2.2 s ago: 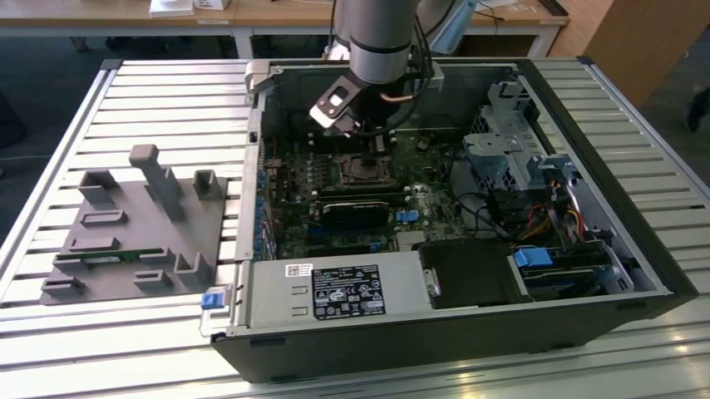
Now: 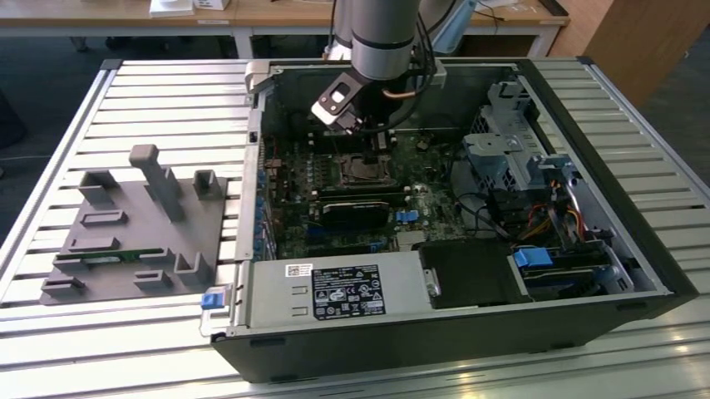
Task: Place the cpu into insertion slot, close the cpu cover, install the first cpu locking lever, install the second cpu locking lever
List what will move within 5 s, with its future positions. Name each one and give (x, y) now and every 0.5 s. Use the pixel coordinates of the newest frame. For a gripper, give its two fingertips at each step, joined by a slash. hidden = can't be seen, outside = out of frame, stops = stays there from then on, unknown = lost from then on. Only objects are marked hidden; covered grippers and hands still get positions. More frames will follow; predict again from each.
gripper: (370, 169)/(370, 169) (370, 169)/(370, 168) (370, 168)/(370, 168) (370, 168)/(370, 168) (370, 168)/(370, 168) (370, 167)/(370, 167) (370, 166)/(370, 166) (370, 164)/(370, 164) (371, 158)/(371, 158) (372, 151)/(372, 151) (372, 148)/(372, 148)

